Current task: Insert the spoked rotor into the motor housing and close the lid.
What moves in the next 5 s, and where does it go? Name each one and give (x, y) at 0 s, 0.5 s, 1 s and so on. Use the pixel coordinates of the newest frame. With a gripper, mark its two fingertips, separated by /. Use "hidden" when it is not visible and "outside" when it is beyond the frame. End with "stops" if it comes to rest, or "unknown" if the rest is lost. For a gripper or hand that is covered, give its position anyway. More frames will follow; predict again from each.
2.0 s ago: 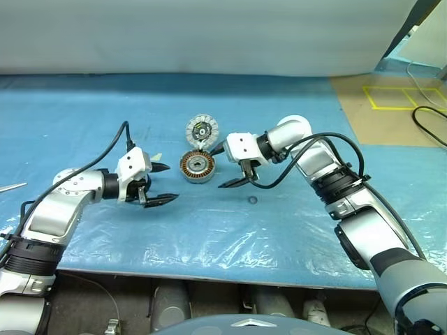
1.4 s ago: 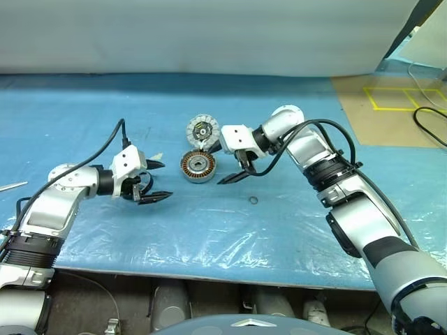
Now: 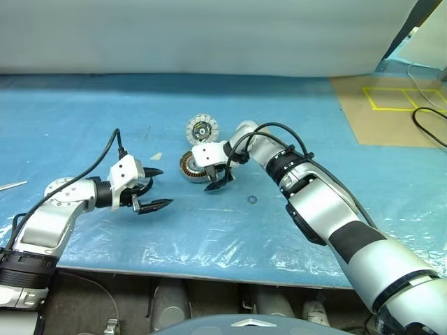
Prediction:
motor housing with copper coils: (198, 166) (201, 164) (212, 177) (216, 195) (216, 200) (217, 205) stops
round gray lid with circuit board: (203, 131) (204, 131) (210, 143) (214, 158) (215, 161) (215, 165) (217, 166) stops
left gripper: (164, 172)/(174, 200) (166, 173)/(176, 201) (168, 174)/(179, 201) (174, 178)/(183, 205) (175, 178)/(185, 206) (177, 179)/(187, 206) (185, 181)/(194, 210) (188, 185)/(197, 215) (187, 189)/(197, 219) stops
right gripper: (195, 161)/(204, 191) (201, 166)/(209, 180) (212, 177)/(223, 191) (216, 193)/(227, 208) (217, 183)/(230, 204) (218, 173)/(233, 199) (243, 165)/(242, 191) (265, 176)/(251, 196) (262, 189)/(250, 206) (258, 194)/(251, 205) (257, 197)/(253, 204)

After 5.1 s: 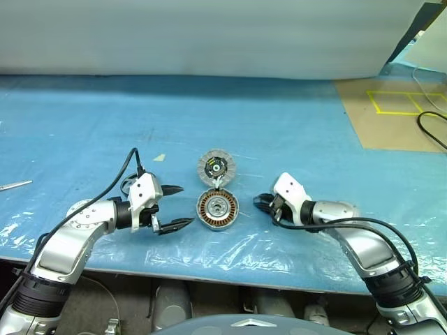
small dark ring: (256, 200) (242, 191) (228, 199) (218, 205) stops
right gripper: (257, 197)/(253, 204) (241, 186)/(238, 195) (226, 193)/(225, 204) (217, 200)/(216, 211) (216, 201)/(215, 213) (216, 200)/(216, 212) (215, 199)/(215, 210) (215, 198)/(215, 208) (215, 199)/(216, 209) (216, 198)/(216, 211) (215, 192)/(217, 208)

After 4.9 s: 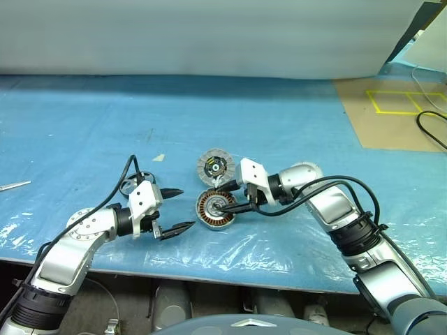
right gripper: (216, 190)/(218, 209) (212, 202)/(212, 204) (210, 203)/(211, 206) (210, 204)/(211, 207) (211, 205)/(211, 208) (210, 199)/(210, 202) (210, 208)/(210, 211) (209, 207)/(209, 210) (207, 207)/(207, 210) (207, 194)/(207, 197) (209, 208)/(209, 211)

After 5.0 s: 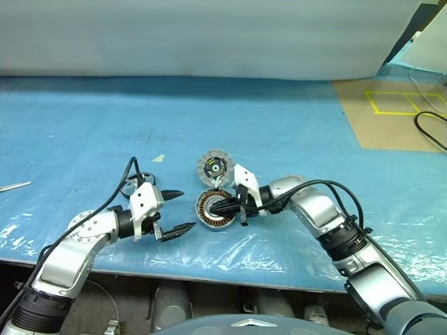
right gripper: (209, 208)/(209, 211) (209, 204)/(209, 207) (211, 205)/(211, 208) (212, 206)/(212, 209) (214, 206)/(214, 209) (215, 204)/(216, 207) (212, 188)/(212, 191) (210, 195)/(210, 198) (209, 203)/(209, 206) (210, 208)/(210, 211) (208, 210)/(208, 214)

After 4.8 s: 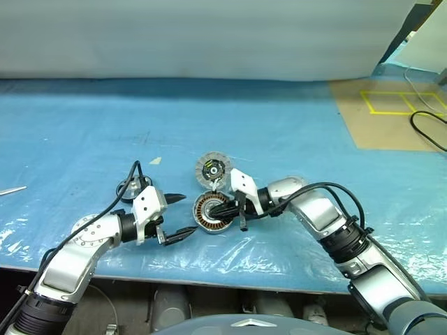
round gray lid with circuit board: (213, 170) (213, 170) (213, 170) (213, 171) (212, 171) (214, 170) (218, 170) (221, 170) stops
spoked rotor with black rim: (134, 189) (134, 189) (135, 188) (134, 189) (134, 189) (136, 188) (139, 187) (142, 186) (143, 185) stops
left gripper: (186, 196)/(198, 226) (186, 197)/(198, 227) (185, 198)/(198, 228) (183, 195)/(196, 225) (180, 193)/(195, 222) (137, 163)/(153, 190) (123, 153)/(126, 181) (143, 161)/(133, 187) (147, 169)/(134, 194) (146, 172)/(132, 196) (142, 173)/(131, 192)
right gripper: (209, 211)/(209, 215) (208, 208)/(208, 211) (209, 209)/(209, 212) (208, 201)/(208, 203) (208, 192)/(208, 195) (212, 192)/(212, 195) (227, 201)/(227, 204) (239, 206)/(239, 209) (241, 208)/(241, 211) (241, 209)/(241, 212) (241, 212)/(241, 214)

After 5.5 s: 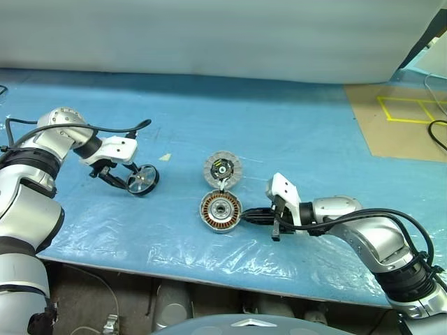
spoked rotor with black rim: (142, 180) (143, 178) (143, 177) (144, 177) (144, 177) (143, 177) (151, 175) (182, 178) (214, 192) (218, 202) (218, 204)
left gripper: (139, 173)/(130, 189) (144, 169)/(135, 184) (148, 162)/(141, 178) (147, 163)/(139, 179) (146, 168)/(138, 184) (145, 170)/(138, 185) (154, 168)/(145, 183) (186, 171)/(174, 188) (215, 182)/(202, 201) (220, 191)/(208, 209) (219, 192)/(207, 210)
right gripper: (240, 214)/(240, 217) (240, 214)/(240, 216) (240, 214)/(240, 216) (241, 214)/(241, 217) (242, 215)/(242, 218) (242, 215)/(242, 217) (242, 210)/(242, 213) (248, 203)/(248, 206) (256, 203)/(256, 206) (258, 204)/(258, 207) (258, 206)/(259, 209)

